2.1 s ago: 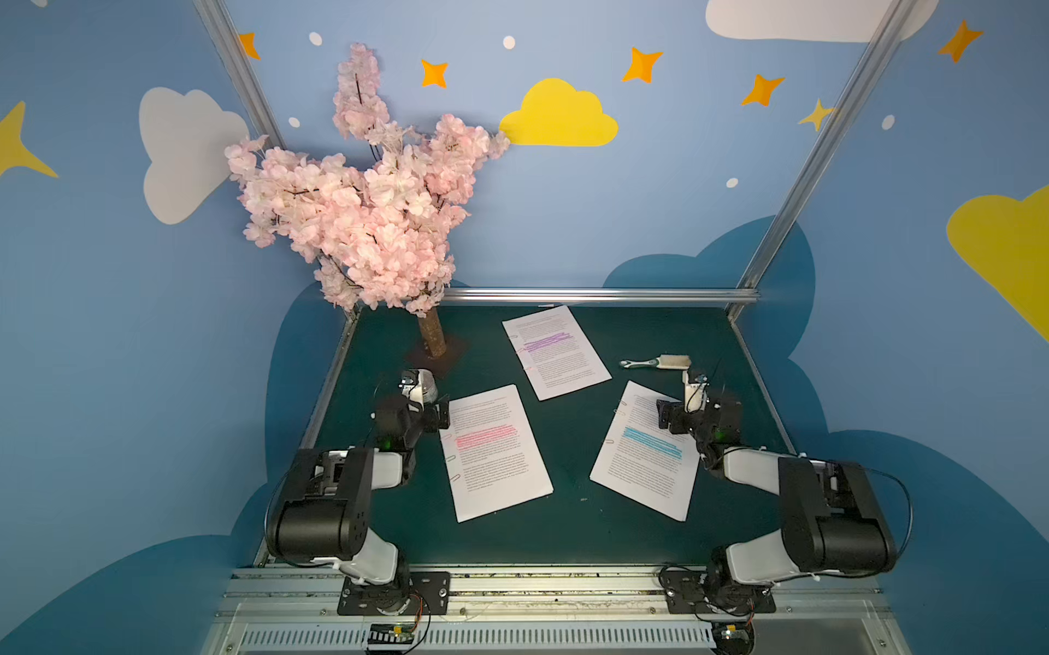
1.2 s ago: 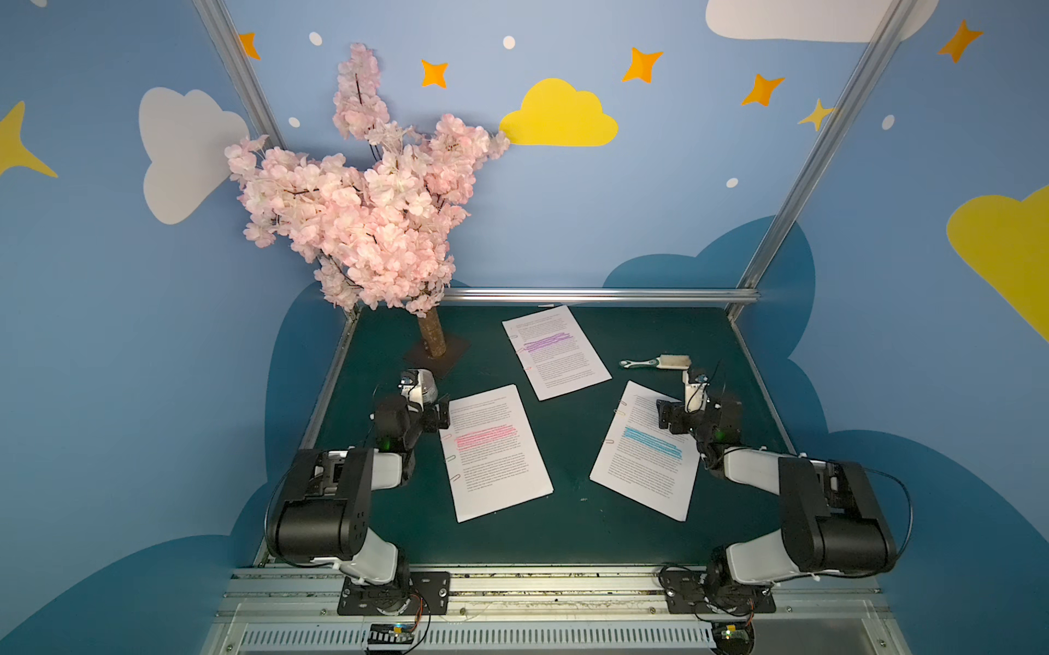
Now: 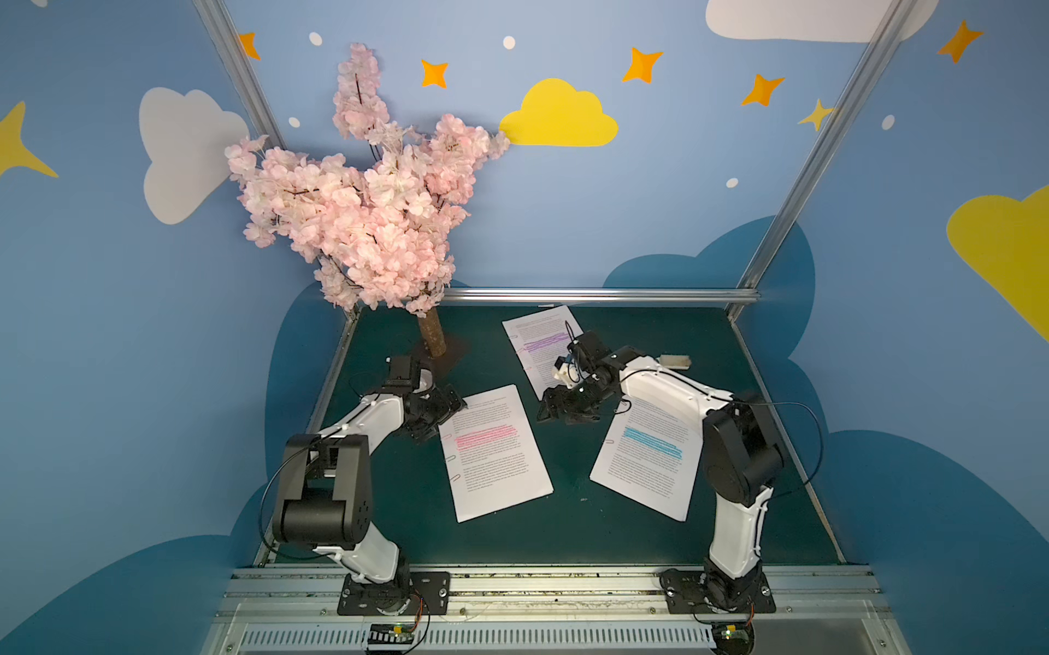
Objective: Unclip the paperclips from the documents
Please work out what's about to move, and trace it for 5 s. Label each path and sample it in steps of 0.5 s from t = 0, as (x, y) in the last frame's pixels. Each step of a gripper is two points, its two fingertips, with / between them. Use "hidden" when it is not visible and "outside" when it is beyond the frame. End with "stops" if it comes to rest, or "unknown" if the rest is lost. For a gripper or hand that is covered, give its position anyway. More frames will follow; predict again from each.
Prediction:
left gripper: (464, 401)/(449, 419) (470, 393)/(457, 411) (476, 398)/(462, 413) stops
right gripper: (543, 403)/(538, 419) (531, 422)/(524, 437) (510, 431)/(504, 443) (505, 436)/(498, 447) (522, 429)/(518, 441) (520, 431)/(516, 442) (520, 438)/(520, 449) stops

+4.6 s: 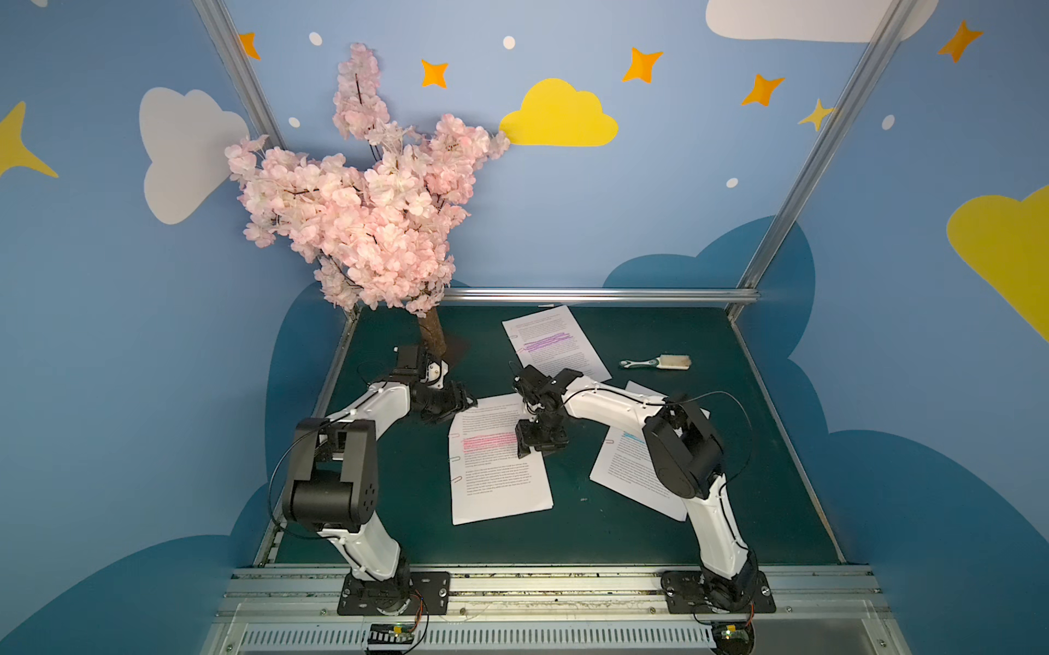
document with pink highlight: (498, 457) (499, 457) (501, 455) (505, 438) (509, 421) (521, 414) (527, 401) (527, 385) (523, 367) stops
pink paperclip: (454, 442) (457, 441) (461, 438) (472, 424) (478, 418) (479, 416) (480, 407) (477, 393) (470, 377) (469, 370) (467, 366)
dark green paperclip: (454, 460) (456, 460) (459, 457) (470, 441) (473, 432) (474, 430) (476, 420) (476, 407) (474, 395) stops
left gripper: (475, 401)/(469, 408) (470, 404)/(466, 411) (468, 404)/(466, 412) (484, 391)/(480, 399) (496, 389)/(491, 395) (499, 392)/(494, 398) (497, 383)/(492, 388) (489, 368)/(484, 373) (477, 352)/(474, 357) (474, 346)/(470, 350) (482, 354)/(479, 359)
right gripper: (520, 445)/(521, 457) (519, 445)/(520, 457) (522, 442)/(523, 454) (553, 412)/(547, 430) (582, 373)/(569, 402) (584, 346)/(573, 380) (582, 361)/(574, 380) (575, 364)/(571, 372) (566, 350)/(566, 355) (556, 337)/(556, 342) (561, 337)/(561, 342)

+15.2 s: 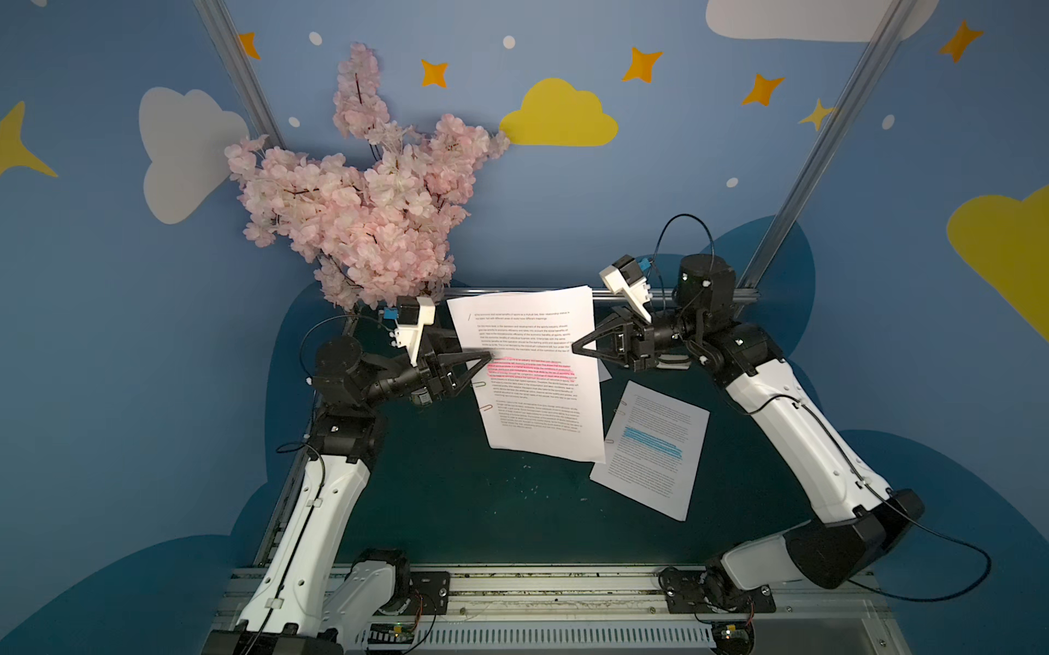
document with pink highlight: (531, 372) (531, 356) (531, 350) (531, 352) (532, 353) (534, 357) (536, 360) (548, 357) (569, 346) (561, 373) (558, 388)
pink paperclip: (475, 359) (474, 354) (473, 352) (473, 350) (475, 350) (476, 353) (477, 355) (475, 349) (472, 353) (458, 406) (454, 427)
dark green paperclip: (480, 385) (479, 379) (477, 377) (478, 374) (480, 376) (480, 379) (480, 383) (492, 374) (535, 343) (532, 377) (529, 396)
left gripper: (492, 354)/(488, 359) (484, 354)/(482, 359) (480, 354)/(479, 359) (479, 351)/(476, 357) (477, 350)/(475, 356) (478, 351)/(477, 356) (480, 352)/(478, 357) (477, 347)/(476, 352) (474, 352)/(472, 357) (460, 404)/(457, 409) (460, 418)/(454, 426)
right gripper: (572, 346)/(572, 350) (574, 328)/(574, 333) (575, 321)/(575, 325) (577, 322)/(575, 327) (576, 326)/(575, 331) (578, 328)/(577, 333) (582, 329)/(580, 334) (594, 325)/(594, 329) (596, 324)/(596, 329) (576, 347)/(575, 353) (568, 359)/(566, 364)

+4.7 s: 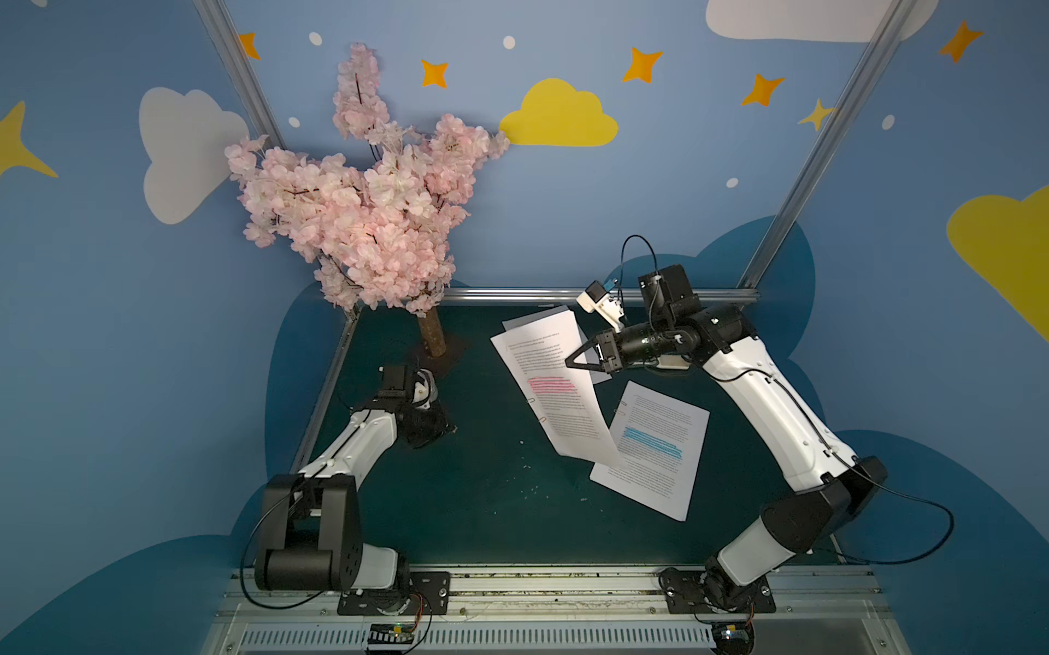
document with pink highlight: (556, 386) (560, 390) (553, 390) (534, 386) (528, 368) (524, 370) (513, 363) (515, 347) (508, 338) (515, 337) (521, 332)
dark green paperclip: (528, 393) (531, 399) (521, 404) (495, 406) (488, 395) (474, 389) (473, 384) (468, 374) (460, 363) (461, 357) (468, 356)
left gripper: (454, 426)/(451, 431) (466, 412)/(456, 421) (479, 393)/(469, 403) (495, 370)/(490, 377) (495, 365)/(490, 372) (488, 365)/(485, 371) (488, 360)/(485, 366) (483, 349)/(479, 356) (475, 340)/(472, 346) stops
right gripper: (567, 359)/(566, 364) (568, 359)/(567, 364) (562, 355)/(560, 360) (547, 349)/(546, 354) (547, 327)/(546, 332) (552, 319)/(552, 324) (548, 332)/(546, 337) (549, 321)/(547, 326) (546, 324)/(545, 329) (550, 323)/(550, 328) (556, 322)/(555, 327)

